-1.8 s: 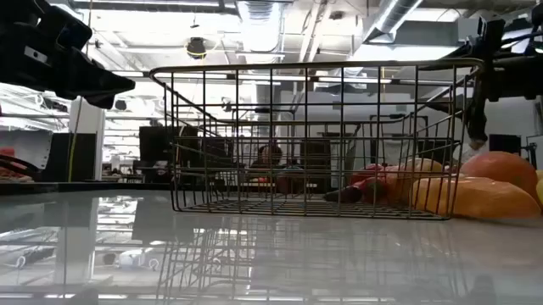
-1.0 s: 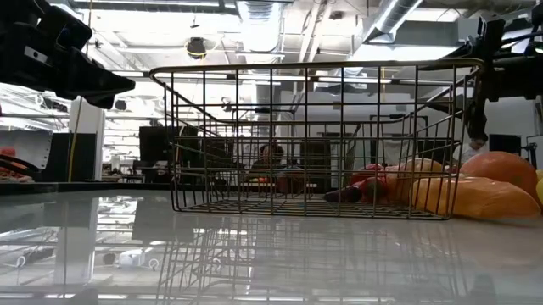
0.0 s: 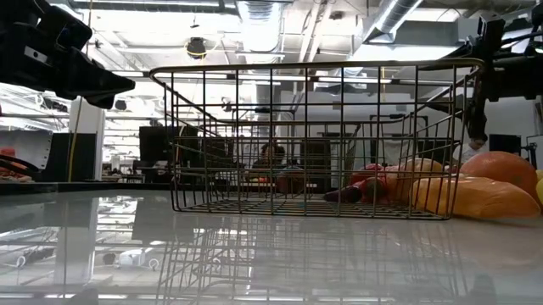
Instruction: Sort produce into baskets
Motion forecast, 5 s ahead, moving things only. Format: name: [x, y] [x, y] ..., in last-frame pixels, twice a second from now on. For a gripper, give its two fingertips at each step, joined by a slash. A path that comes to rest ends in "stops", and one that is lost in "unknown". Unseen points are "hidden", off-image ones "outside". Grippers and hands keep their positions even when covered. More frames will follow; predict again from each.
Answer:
robot's left gripper: [133, 87]/[133, 87] [133, 88]/[133, 88] [138, 48]/[138, 48] [135, 5]/[135, 5] [141, 25]/[141, 25] [139, 34]/[139, 34] [141, 29]/[141, 29] [186, 23]/[189, 13] [210, 33]/[218, 17] stops
robot's right gripper: [417, 70]/[417, 103] [417, 70]/[417, 103] [417, 70]/[417, 103] [416, 68]/[417, 103] [416, 73]/[418, 108] [419, 54]/[416, 89] [420, 44]/[432, 74] [447, 90]/[465, 104] [450, 141]/[471, 143] [462, 182]/[486, 183] [456, 169]/[476, 173]

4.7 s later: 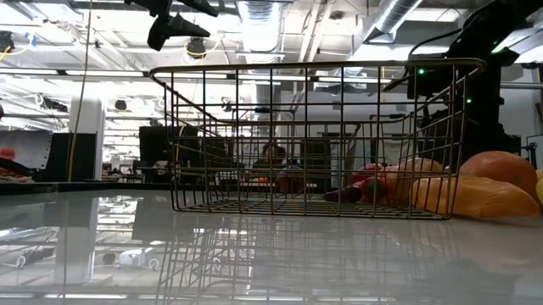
red apple: hidden hidden [322, 98] [320, 151] [313, 178] [308, 179] stops
robot's right gripper: [460, 187]/[483, 189] [423, 135]/[444, 141] [312, 83]/[330, 106] [338, 97]/[356, 112] [383, 145]/[392, 149] [383, 166]/[394, 173] [379, 163]/[393, 176] [380, 167]/[392, 177] [379, 167]/[390, 176] [389, 169]/[392, 172] [391, 174]/[389, 171]

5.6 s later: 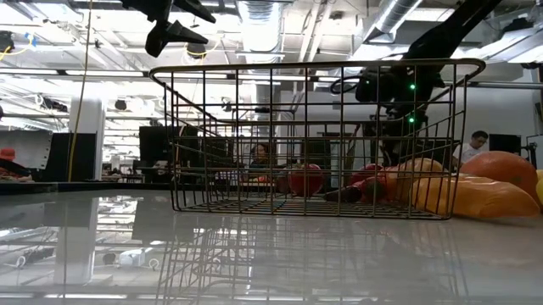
red bell pepper: [370, 180] [375, 171] [370, 142] [350, 85] [341, 76] [349, 140] [353, 179] stops
small orange pumpkin: [399, 182] [400, 182] [401, 182] [401, 182] [401, 182] [401, 182] [401, 182] [402, 182] [404, 172] [397, 151] [379, 131]
robot's right gripper: [388, 185]/[385, 182] [389, 184]/[388, 183] [391, 135]/[390, 135] [363, 92]/[363, 92] [381, 51]/[376, 58] [405, 77]/[400, 90] [409, 140]/[411, 146] [395, 156]/[399, 162] [402, 181]/[406, 184] [380, 108]/[388, 121] [364, 22]/[362, 60]

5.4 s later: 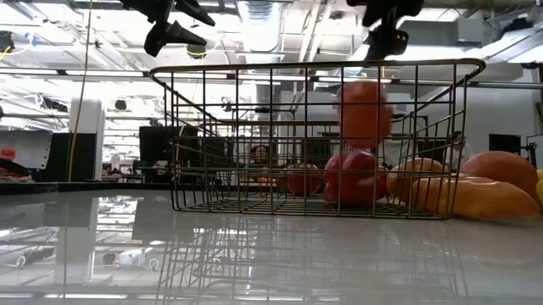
small orange pumpkin: [364, 114] [367, 175] [358, 180] stops
white garlic bulb: hidden hidden hidden hidden hidden [365, 109] [269, 154] [233, 184] stops
round orange fruit: [498, 180] [498, 180] [518, 176] [513, 179] [513, 179] [513, 179] [513, 179] [513, 179] [513, 179] [513, 179] [447, 135]
yellow-brown potato: [419, 181] [419, 181] [419, 181] [399, 181] [394, 181] stops
robot's left gripper: [207, 43]/[214, 27] [207, 42]/[215, 26] [207, 42]/[215, 25] [208, 41]/[215, 23] [208, 41]/[215, 23] [208, 41]/[215, 23] [209, 40]/[215, 22] [210, 37]/[216, 17] stops
robot's right gripper: [365, 25]/[366, 67] [466, 83]/[450, 104] [455, 174]/[461, 181] [432, 205]/[437, 204] [438, 174]/[440, 176] [361, 40]/[364, 58] [351, 6]/[348, 52] [399, 94]/[405, 109] [522, 112]/[490, 145] outside/[500, 182] [493, 136]/[470, 140]

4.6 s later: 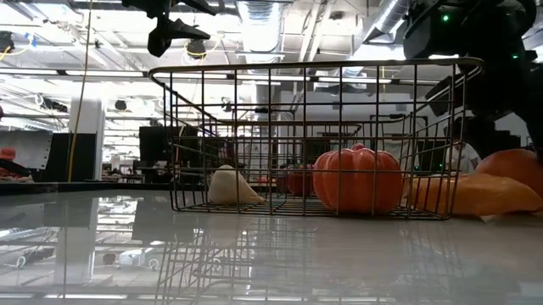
red apple: [304, 180] [302, 180] [300, 180] [296, 180] stops
round orange fruit: [513, 179] [423, 120] [365, 126] [323, 165] [315, 179] stops
yellow-brown potato: [394, 181] [394, 181] [394, 181] [394, 181] [394, 181] [394, 181] [393, 181] [392, 178] [383, 133] [372, 81] [370, 71]
robot's right gripper: outside/[502, 186] [447, 120]/[442, 119] [323, 63]/[340, 74] [365, 104]/[380, 112] [387, 148]/[406, 158] [376, 152]/[409, 165] [371, 168]/[403, 185] [376, 168]/[403, 182] [378, 135]/[402, 143] [368, 55]/[378, 80] [355, 18]/[360, 58]

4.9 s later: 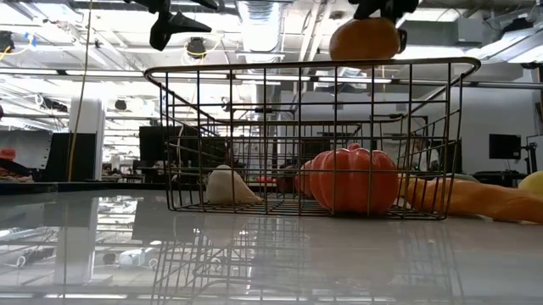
small orange pumpkin: [354, 180] [348, 179] [327, 179] stops
yellow-brown potato: [365, 43] [382, 134] [389, 165] stops
pale green vegetable: [458, 186] [458, 186] [458, 186] [458, 186] hidden [435, 106] hidden hidden hidden hidden hidden
robot's left gripper: [211, 30]/[217, 10] [212, 25]/[217, 5] [211, 22]/[215, 2] [211, 23]/[215, 2] [210, 24]/[215, 4] [210, 23]/[215, 4] [214, 10]/outside stops
robot's right gripper: [355, 21]/[359, 56] [412, 42]/[417, 79] [443, 107]/[440, 130] [451, 174]/[452, 183] [457, 192]/[458, 197] [436, 102]/[438, 112] [335, 39]/[339, 52] [307, 101]/[316, 106] [355, 96]/[367, 103] [439, 128]/[451, 138] [539, 154]/outside

